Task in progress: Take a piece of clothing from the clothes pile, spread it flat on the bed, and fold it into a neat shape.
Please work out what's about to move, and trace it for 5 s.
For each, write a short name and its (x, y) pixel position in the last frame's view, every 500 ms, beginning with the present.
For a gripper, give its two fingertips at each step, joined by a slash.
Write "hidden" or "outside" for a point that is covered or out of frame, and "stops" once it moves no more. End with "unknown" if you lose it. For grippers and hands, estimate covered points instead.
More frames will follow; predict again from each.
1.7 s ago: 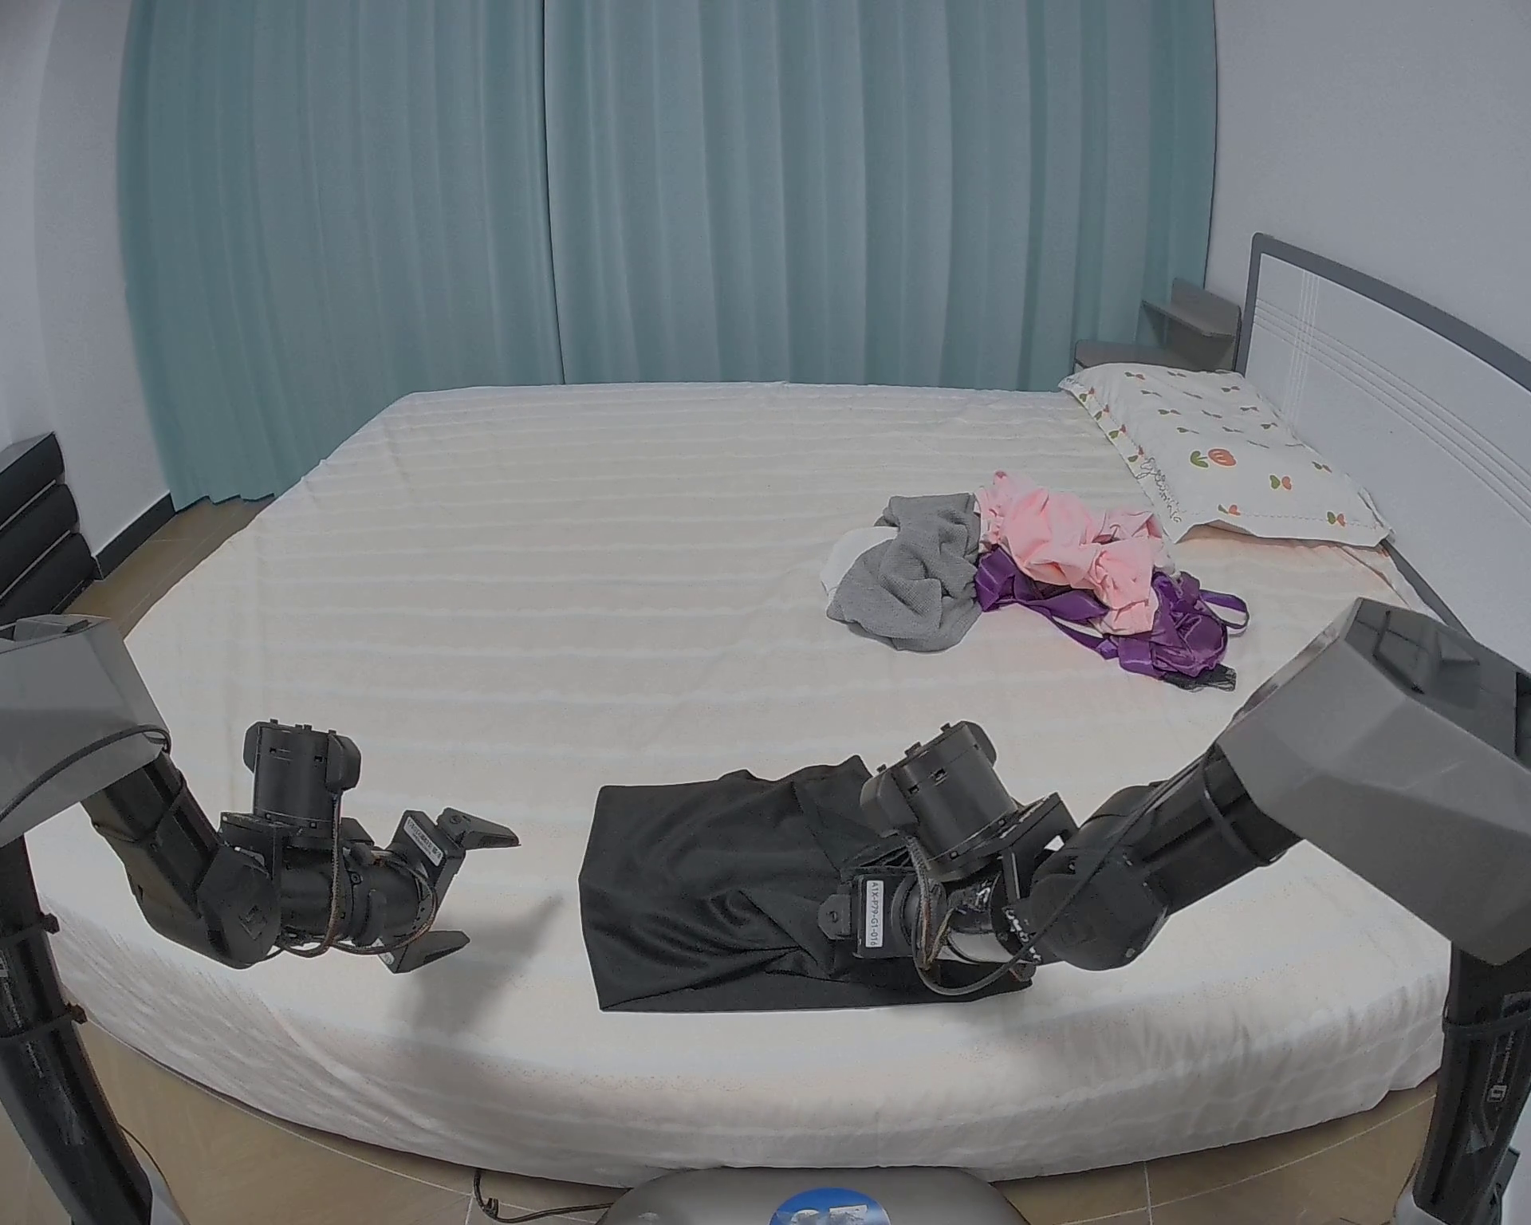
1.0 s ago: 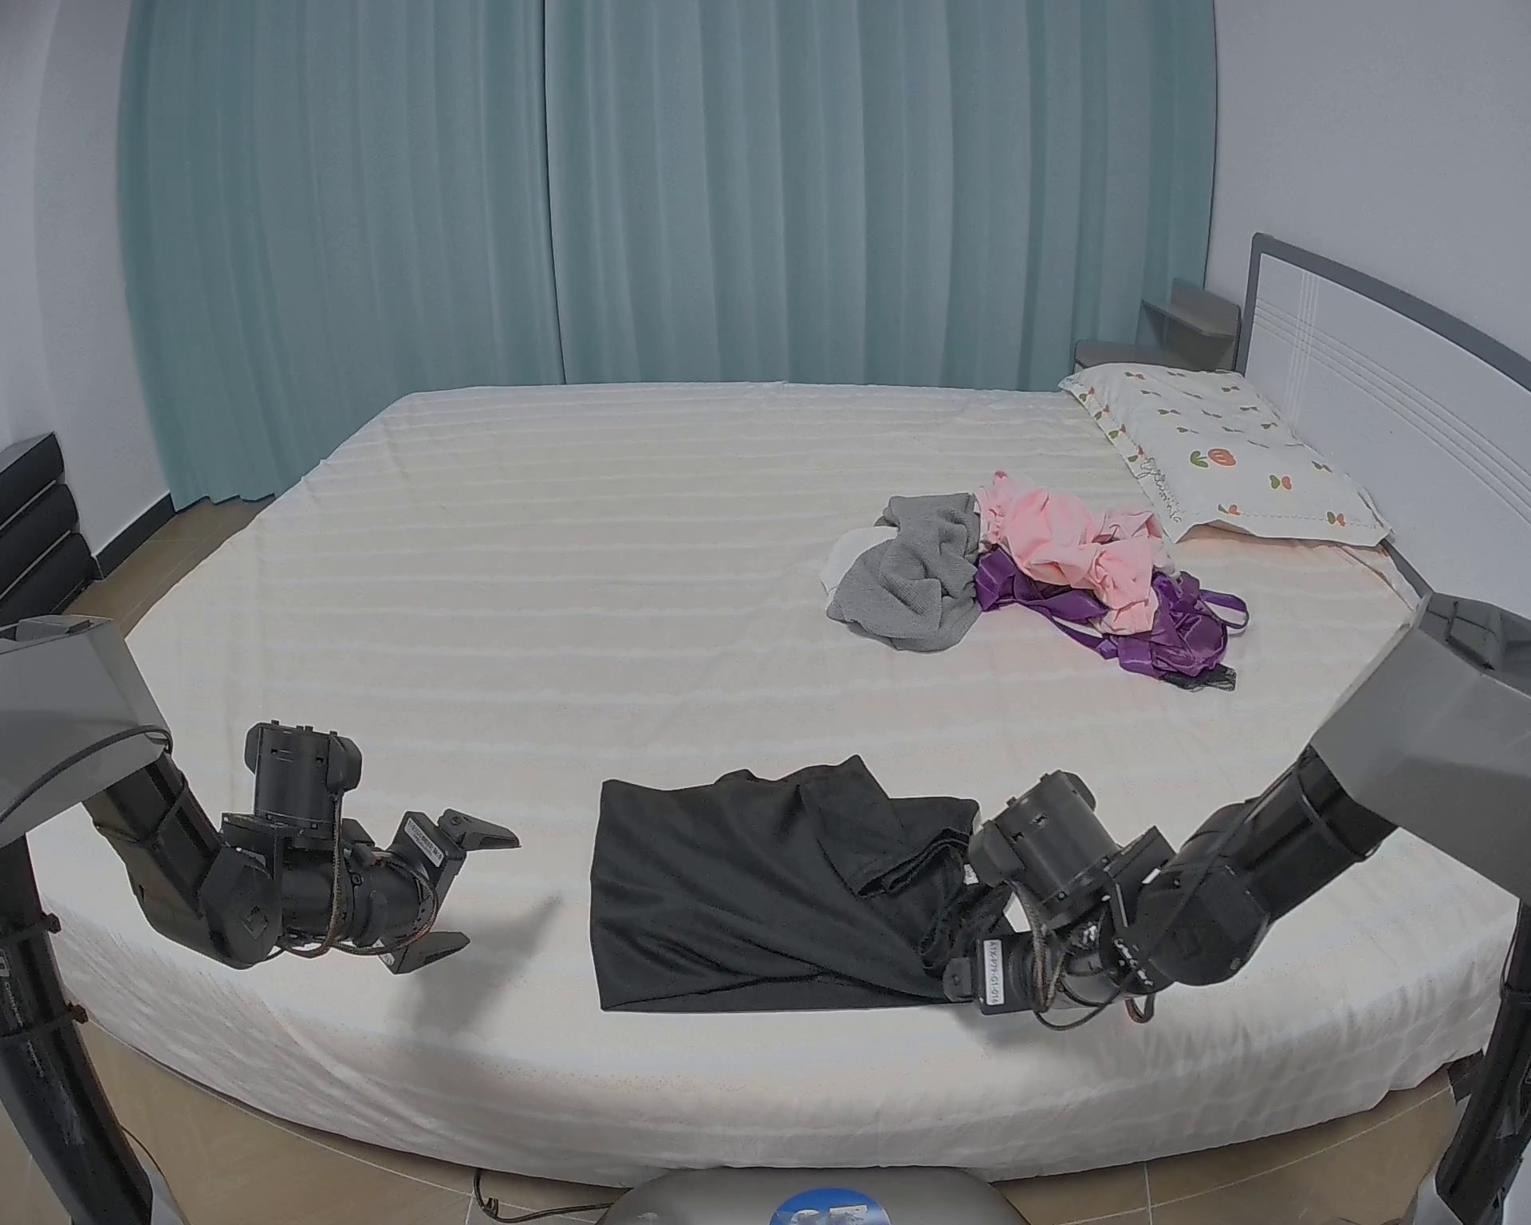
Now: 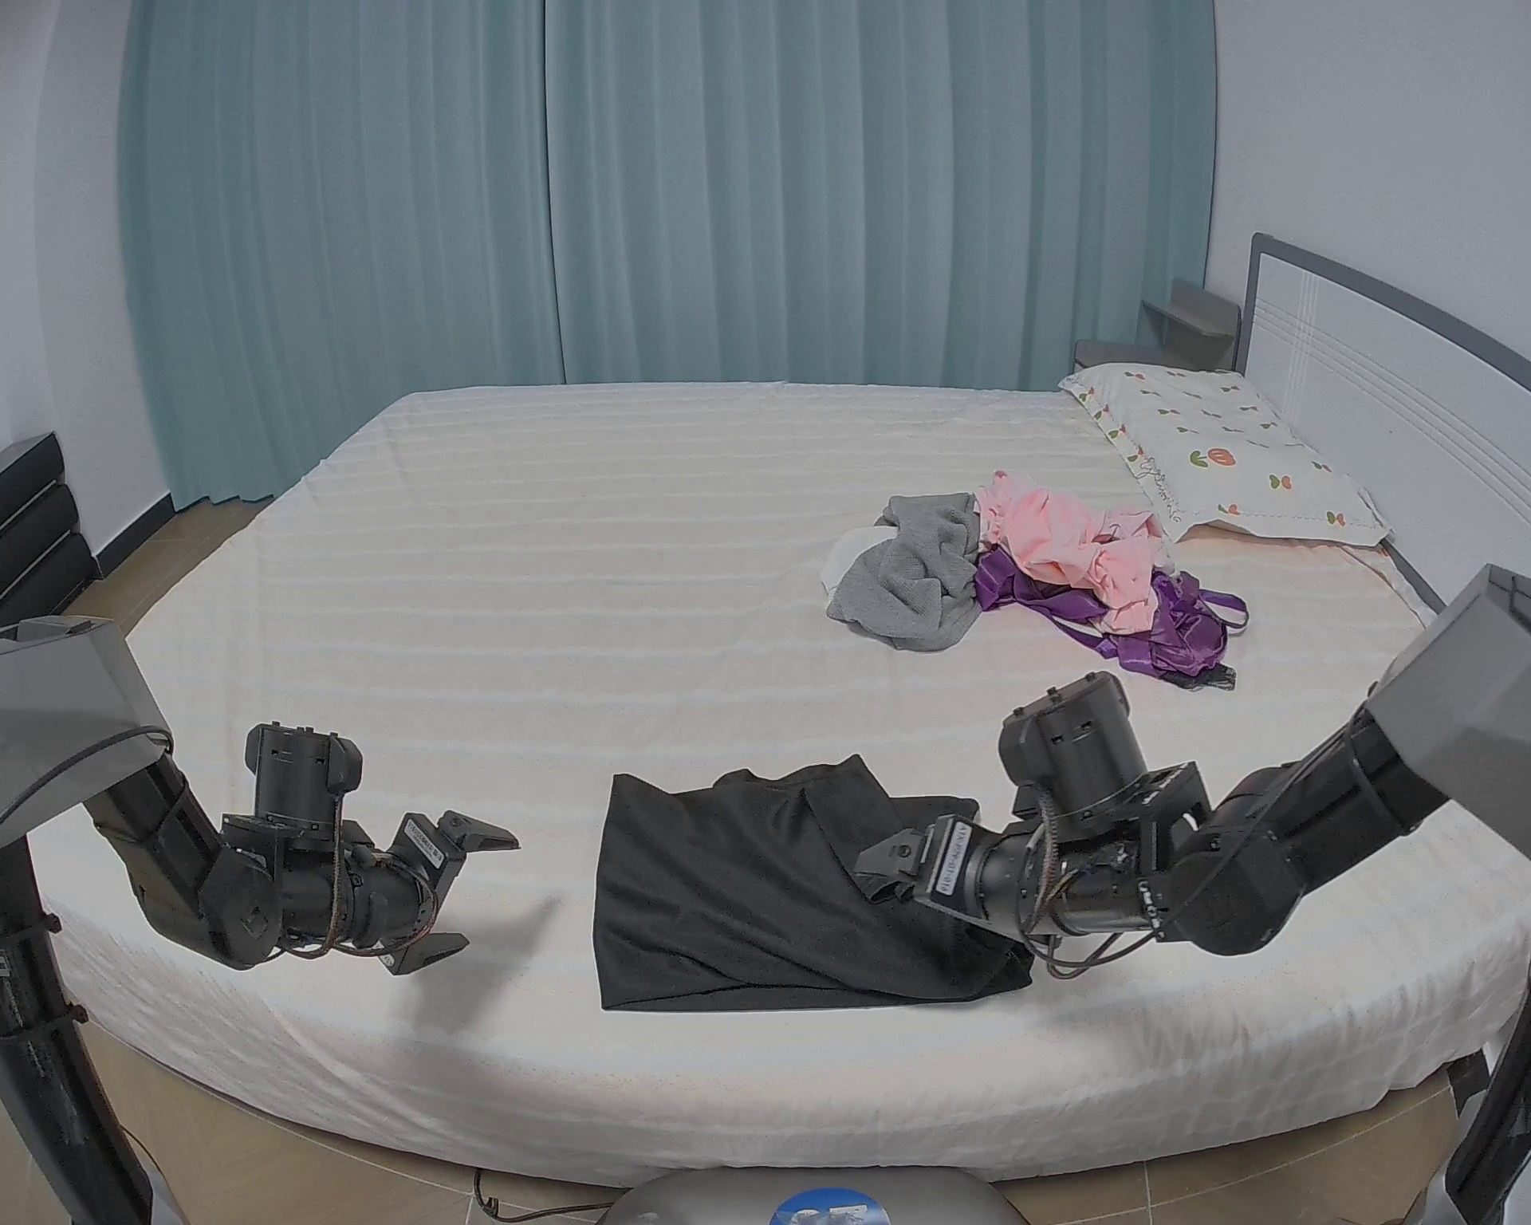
robot's left gripper: (465, 935)/(513, 841) (465, 935)/(513, 840) (465, 934)/(513, 839) (466, 922)/(513, 827) (478, 870)/(528, 777) (533, 820)/(589, 729) (591, 811)/(653, 730) (623, 789)/(643, 764) (609, 776)/(613, 772) (587, 808)/(634, 755) (540, 859)/(606, 782)
robot's right gripper: (869, 865)/(976, 910) (791, 861)/(895, 908) (881, 745)/(966, 801) (925, 723)/(1002, 782) (932, 765)/(954, 779) (967, 737)/(971, 741) (979, 727)/(982, 730) (977, 731)/(981, 733) (970, 718)/(974, 721) (942, 708)/(994, 747) (958, 758)/(1033, 813)

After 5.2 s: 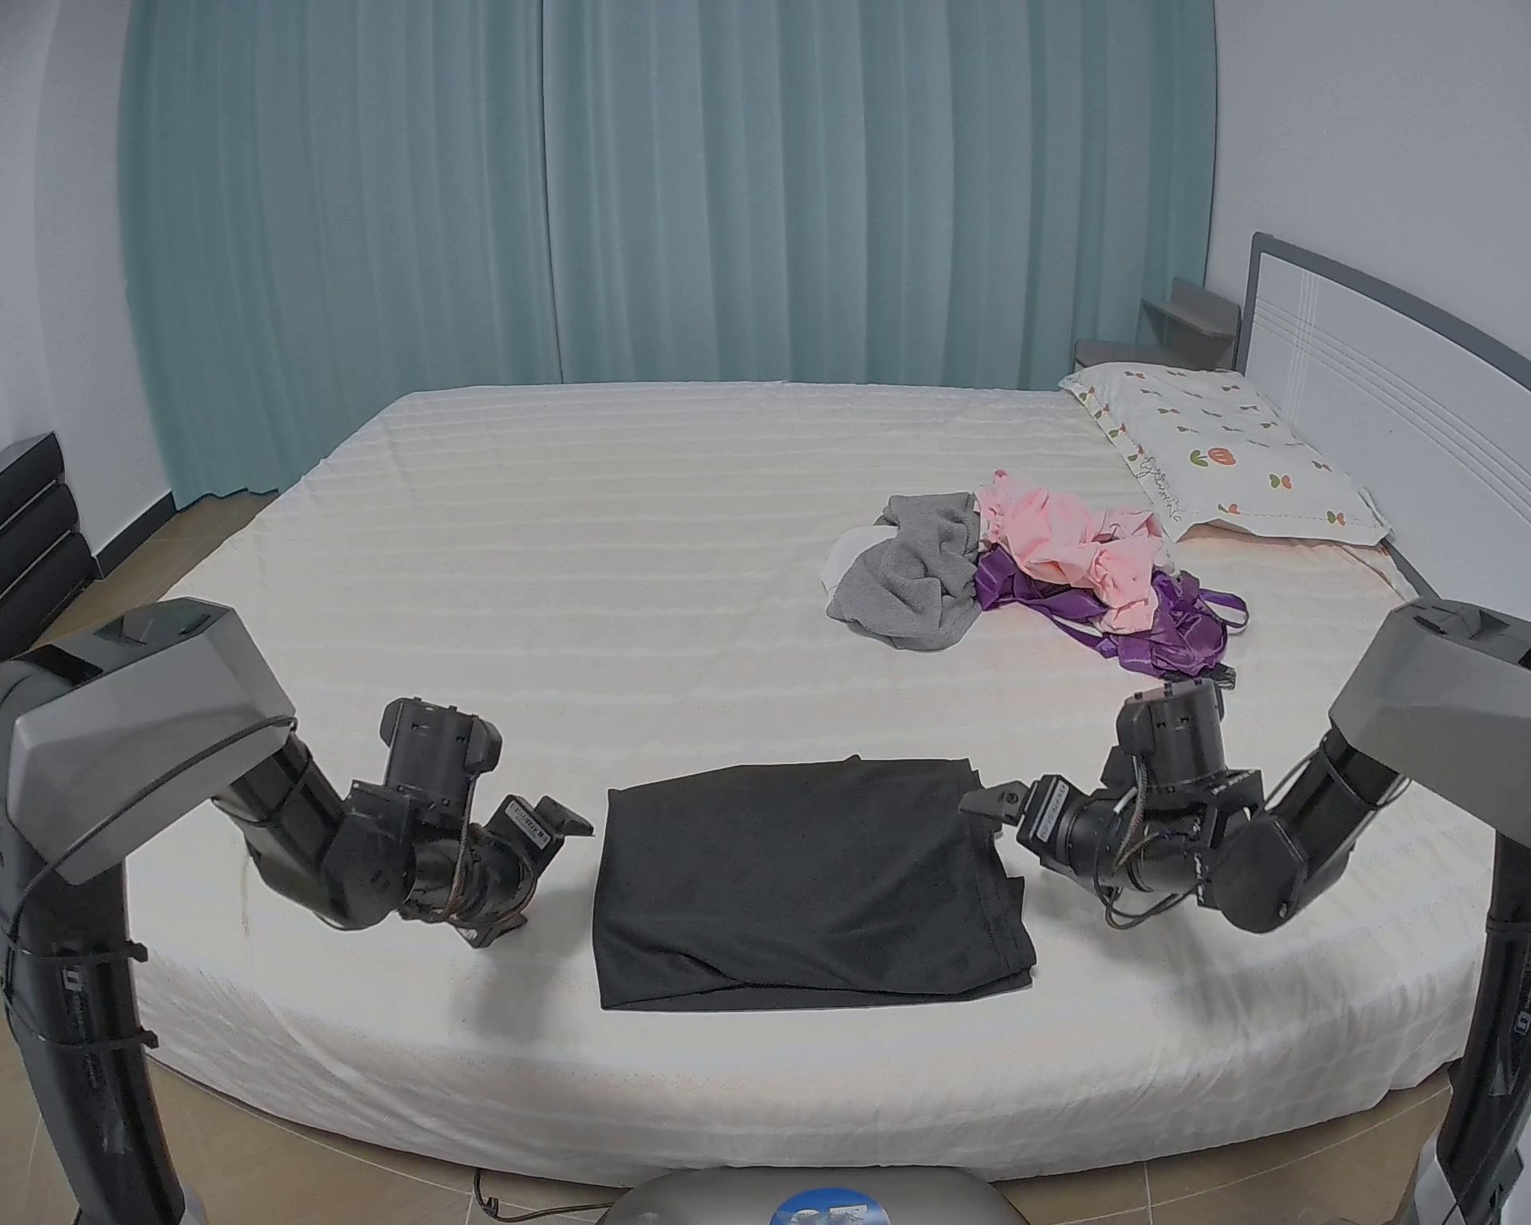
black garment: (806, 883) (806, 883) (806, 878) (801, 859) (785, 861) stops
robot's left gripper: (524, 911)/(587, 827) (505, 944)/(561, 850) (503, 949)/(560, 856) (506, 941)/(560, 845) (508, 933)/(561, 837) (508, 927)/(560, 830) (533, 952)/(595, 859) (558, 979)/(635, 903) (583, 945)/(609, 922) (577, 949)/(581, 945) (563, 940)/(567, 936)
robot's right gripper: (967, 805)/(1044, 857) (963, 890)/(1044, 934) (963, 898)/(1044, 941) (959, 890)/(1039, 936) (940, 870)/(1019, 912) (930, 894)/(990, 920) (983, 900)/(987, 902) (988, 886)/(992, 888) (986, 887)/(990, 889) (986, 890)/(990, 893) (989, 901)/(993, 903)

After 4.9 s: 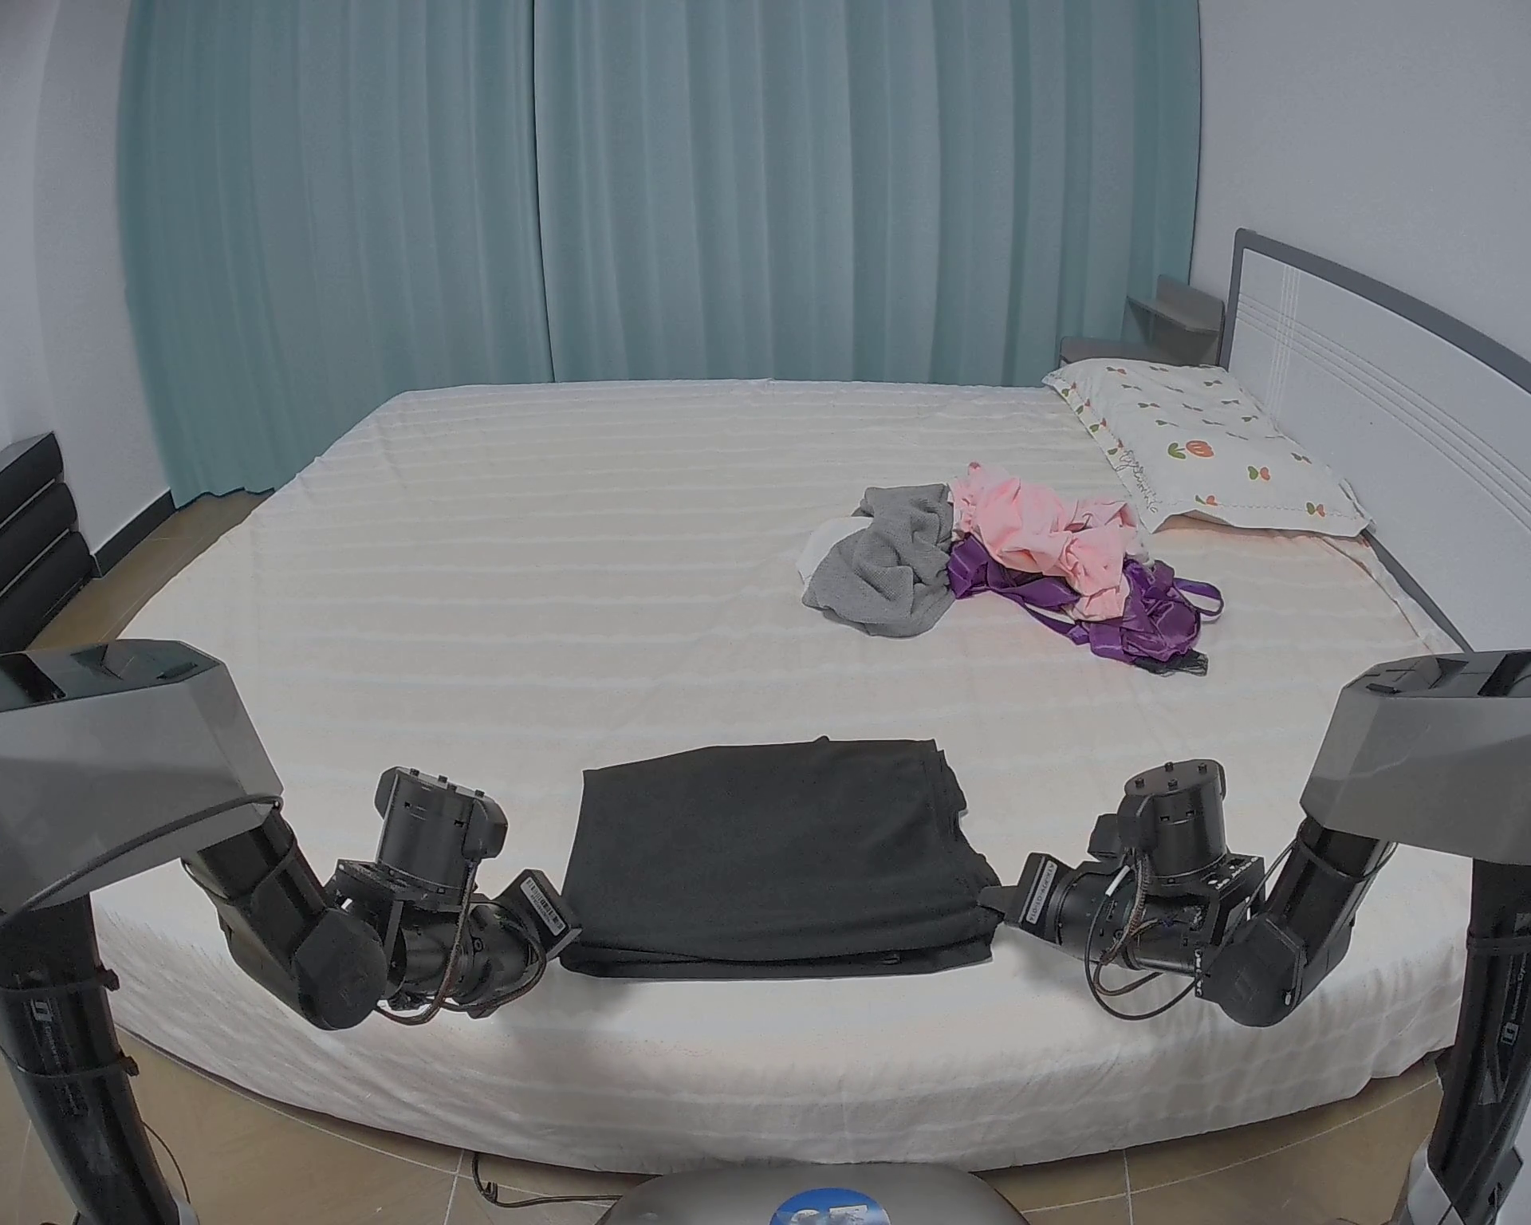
black garment: (777, 861) (775, 861) (775, 861) (779, 862) (807, 873) (811, 902) stops
robot's left gripper: (564, 939)/(569, 934) (563, 942)/(570, 935) (503, 950)/(576, 870) (488, 931)/(552, 843) (495, 932)/(560, 845) (525, 889)/(590, 803) (564, 835)/(627, 753) (625, 807)/(632, 800) (618, 805)/(625, 797) (566, 866)/(635, 792) (559, 903)/(628, 826)
robot's right gripper: (989, 895)/(993, 897) (989, 921)/(996, 925) (960, 871)/(1038, 915) (968, 863)/(1043, 910) (969, 849)/(1042, 900) (951, 808)/(1022, 864) (936, 760)/(1006, 817) (968, 785)/(972, 789) (984, 781)/(990, 786) (982, 767)/(1041, 833) (1039, 793)/(1079, 875)

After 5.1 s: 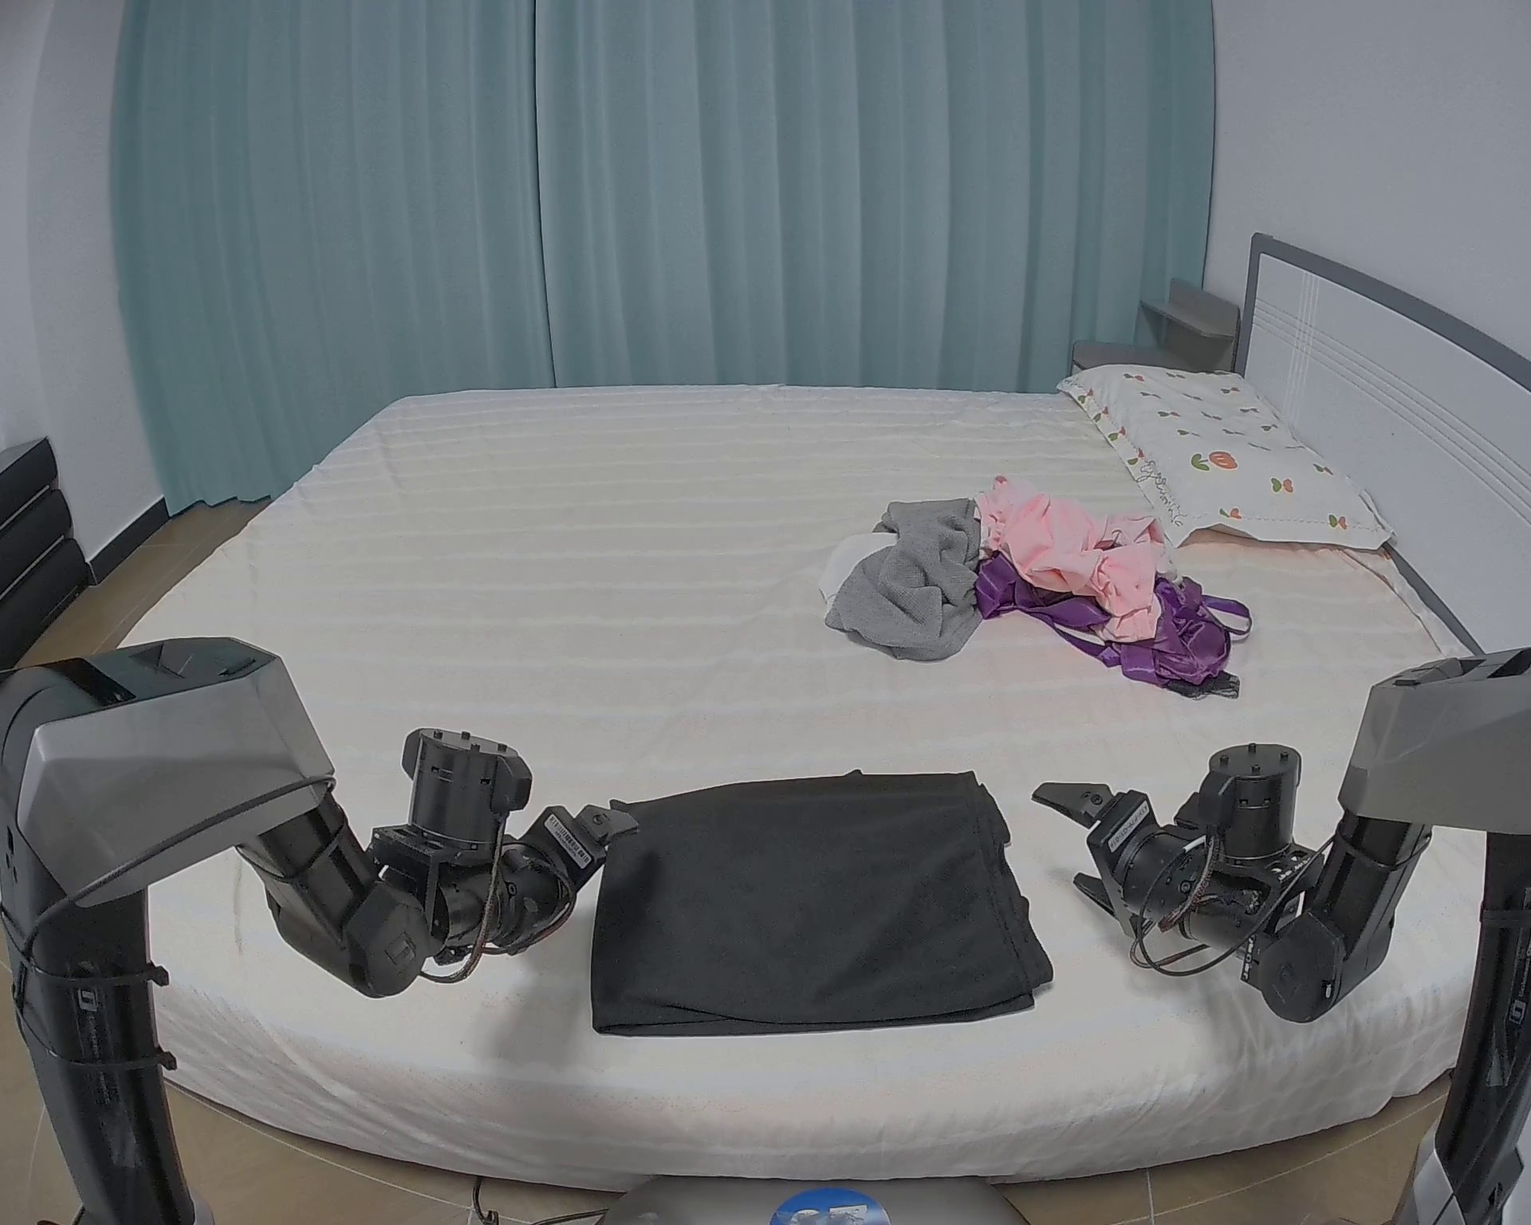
black garment: (813, 904) (813, 904) (813, 904) (810, 903) (807, 901) (799, 899) (774, 894) (755, 892) (740, 888) (732, 892) (732, 902)
robot's left gripper: (560, 900)/(629, 823) (570, 894)/(643, 826) (598, 899)/(671, 836) (620, 872)/(625, 867) (619, 864)/(623, 859) (598, 850)/(603, 845) (577, 835)/(582, 830) (559, 832)/(563, 827) (543, 831)/(547, 826) (540, 840)/(544, 835) (507, 885)/(563, 805)
robot's right gripper: (1041, 795)/(1080, 878) (1039, 807)/(1077, 891) (1037, 808)/(1076, 892) (1036, 819)/(1075, 903) (1032, 832)/(1071, 916) stops

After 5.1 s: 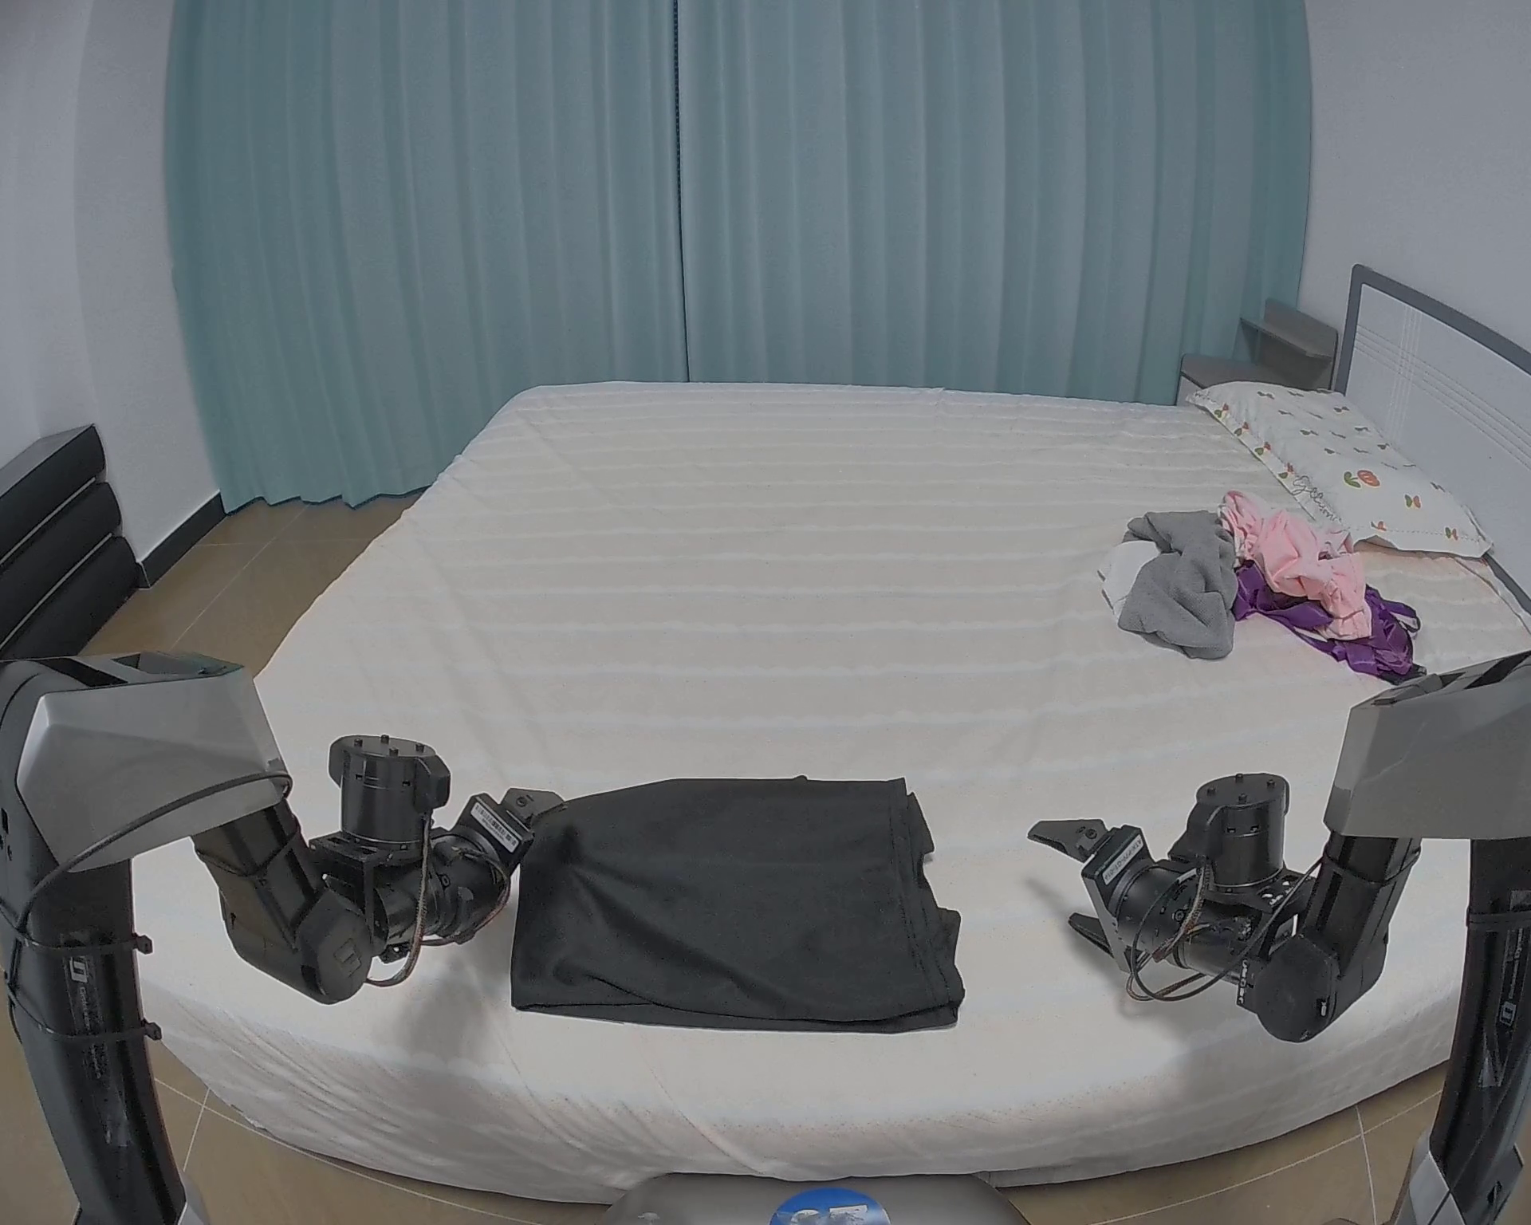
robot's left gripper: (499, 884)/(553, 800) (439, 825)/(482, 728) (277, 704)/(308, 587) (96, 765)/(116, 684) outside outside outside/(13, 948) (22, 995)/(119, 1028) (32, 1008)/(126, 1035) (77, 1020)/(187, 1084) unknown
robot's right gripper: (1037, 833)/(1076, 917) (1104, 771)/(1146, 852) (1292, 702)/(1328, 761) (1390, 916)/(1446, 891) (1477, 971)/outside outside outside (1458, 1009)/(1529, 968) (1438, 1030)/(1519, 976) (1438, 1030)/(1518, 975) unknown

